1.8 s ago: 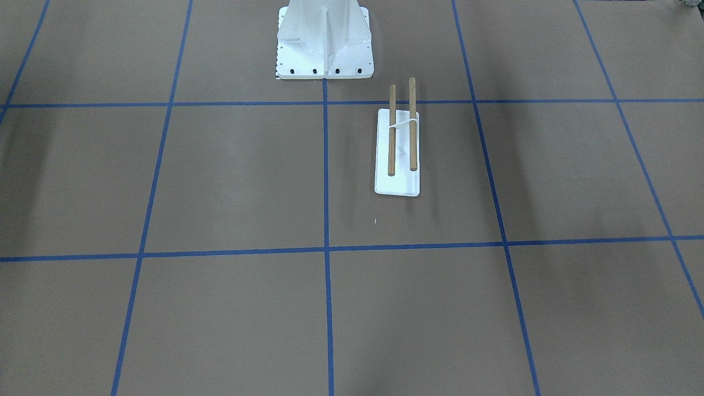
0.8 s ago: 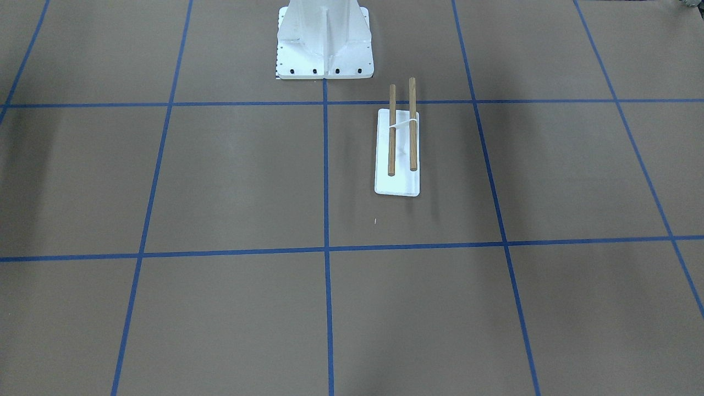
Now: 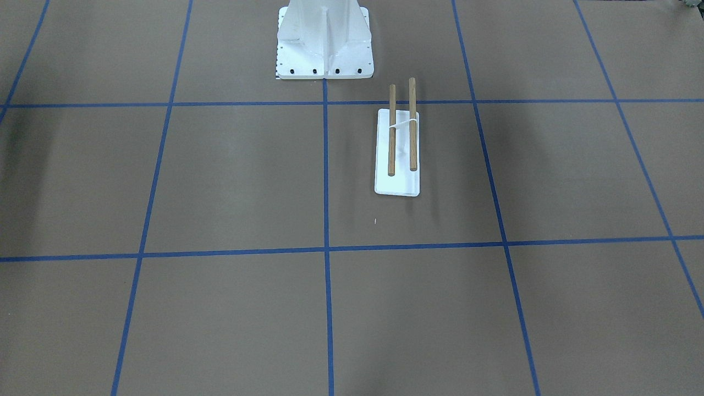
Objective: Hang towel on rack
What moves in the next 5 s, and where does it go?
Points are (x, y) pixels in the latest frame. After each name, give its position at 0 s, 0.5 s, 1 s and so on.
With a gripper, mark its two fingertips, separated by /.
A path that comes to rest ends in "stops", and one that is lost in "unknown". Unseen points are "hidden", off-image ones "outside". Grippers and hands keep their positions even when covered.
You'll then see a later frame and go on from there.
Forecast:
grey and blue towel: hidden hidden hidden hidden hidden hidden hidden hidden (2, 293) (68, 270) (163, 248)
robot's left gripper: outside outside outside outside outside outside outside outside outside outside/(675, 160) (596, 192)/(557, 162)
robot's right gripper: outside outside outside outside outside outside outside outside outside (4, 244)/(3, 245) (137, 215)/(137, 216)

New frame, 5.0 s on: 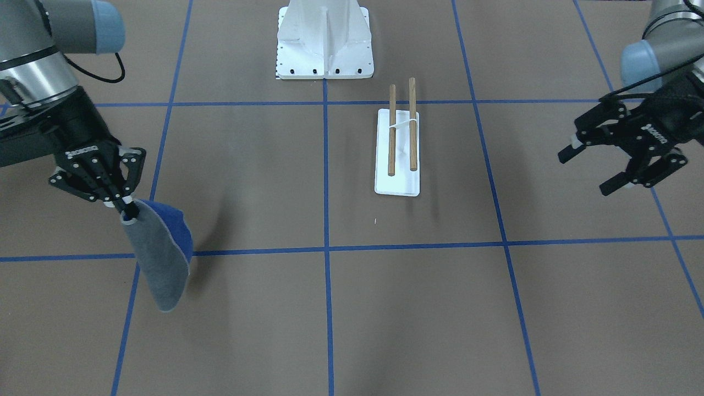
grey and blue towel: (162, 249) (213, 231) (265, 212) (296, 199) (306, 190) (317, 181) stops
robot's left gripper: (599, 192)/(560, 162) (484, 185)/(448, 168) (395, 166)/(355, 157) (378, 166)/(340, 159) (358, 160)/(328, 155) (349, 156)/(325, 151) (343, 152)/(322, 147) (339, 149)/(320, 145) (332, 148)/(327, 147) (334, 147)/(322, 144) (332, 142)/(318, 139)
robot's right gripper: (135, 216)/(134, 216) (226, 190)/(226, 190) (272, 173)/(271, 173) (302, 151)/(301, 151) (316, 139)/(315, 139) stops

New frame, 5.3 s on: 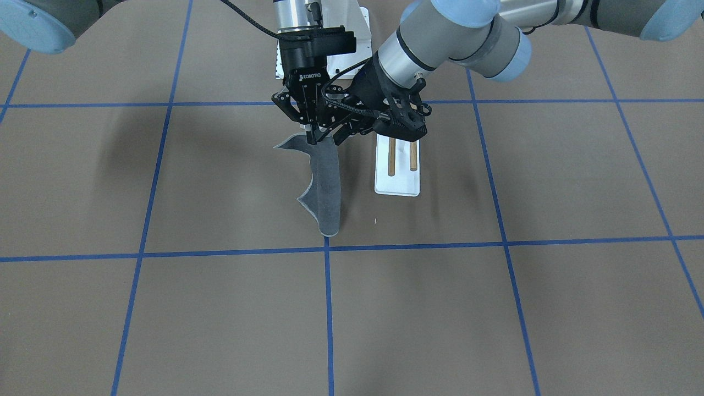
grey and blue towel: (321, 183) (320, 183) (324, 183) (325, 181) (316, 175) (319, 175) (326, 168) (339, 159) (354, 153) (378, 159) (397, 163)
robot's left gripper: (333, 142)/(316, 138) (332, 142)/(317, 138) (324, 140)/(323, 139) (324, 138)/(323, 138) (324, 138)/(324, 138) (325, 139)/(324, 139) (327, 136)/(326, 136) (337, 121)/(337, 121) (359, 109)/(358, 109) (405, 126)/(405, 126) (452, 146)/(451, 145)
robot's right gripper: (316, 142)/(316, 142) (316, 142)/(315, 142) (316, 142)/(315, 142) (316, 142)/(316, 142) (318, 140)/(307, 142) (310, 136)/(280, 142) (269, 152)/(218, 166) (205, 187)/(145, 202) (102, 234)/(34, 248) outside outside

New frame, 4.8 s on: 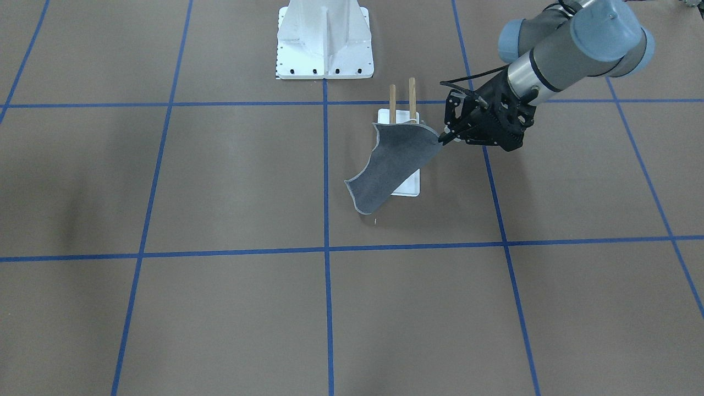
grey and blue towel: (394, 163) (406, 163) (411, 165) (404, 169) (397, 173) stops
robot's left gripper: (440, 141)/(440, 141) (471, 154)/(470, 154) (479, 158)/(471, 152) (505, 170)/(472, 144) (606, 206)/(565, 184) outside outside outside outside outside outside

